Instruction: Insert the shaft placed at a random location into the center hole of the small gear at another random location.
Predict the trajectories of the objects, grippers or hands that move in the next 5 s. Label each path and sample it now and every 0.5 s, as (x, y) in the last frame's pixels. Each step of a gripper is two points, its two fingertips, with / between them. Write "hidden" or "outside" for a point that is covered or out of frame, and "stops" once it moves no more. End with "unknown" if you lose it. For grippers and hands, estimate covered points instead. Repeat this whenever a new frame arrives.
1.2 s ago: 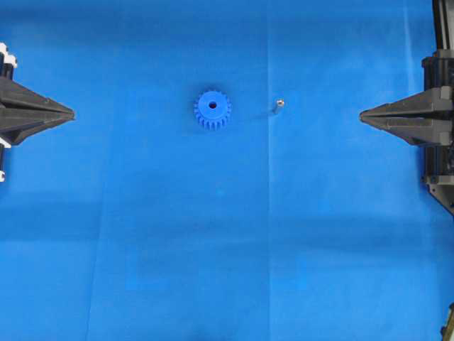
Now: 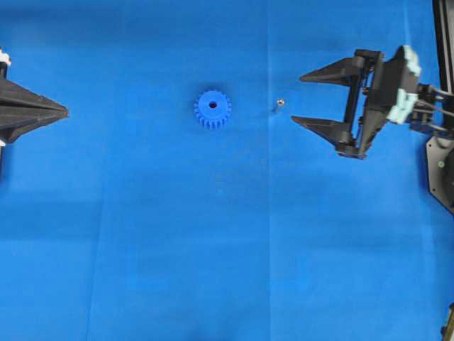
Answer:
small metal shaft: (279, 106) (279, 106) (279, 106) (280, 102) (280, 95) (274, 91) (238, 90) (216, 91) (213, 92) (211, 93) (210, 87)
robot's right gripper: (294, 113)/(305, 76) (278, 110)/(291, 79) (273, 108)/(285, 82) (279, 97)/(280, 94) (279, 90)/(281, 86) (279, 87)/(281, 83) (233, 82)/(234, 78) (206, 81)/(208, 78) (206, 86)/(207, 83) (206, 86)/(208, 82) (206, 78)/(207, 74)

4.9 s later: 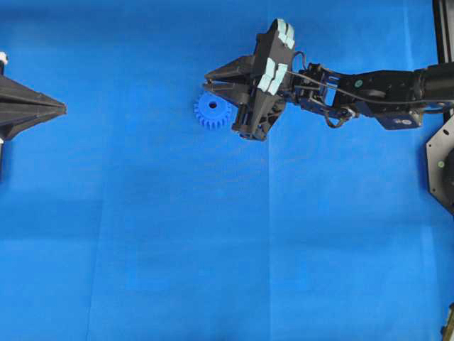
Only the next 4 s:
small metal shaft: (210, 86) (209, 89) (211, 98) (211, 100) (211, 104) stops
robot's right gripper: (206, 78)/(207, 75) (205, 82)/(206, 79) (205, 92)/(207, 88) (205, 94)/(207, 90) (207, 99)/(208, 96) (207, 100)/(209, 97) (203, 110)/(213, 88) (199, 108)/(213, 75) (200, 99)/(214, 65)

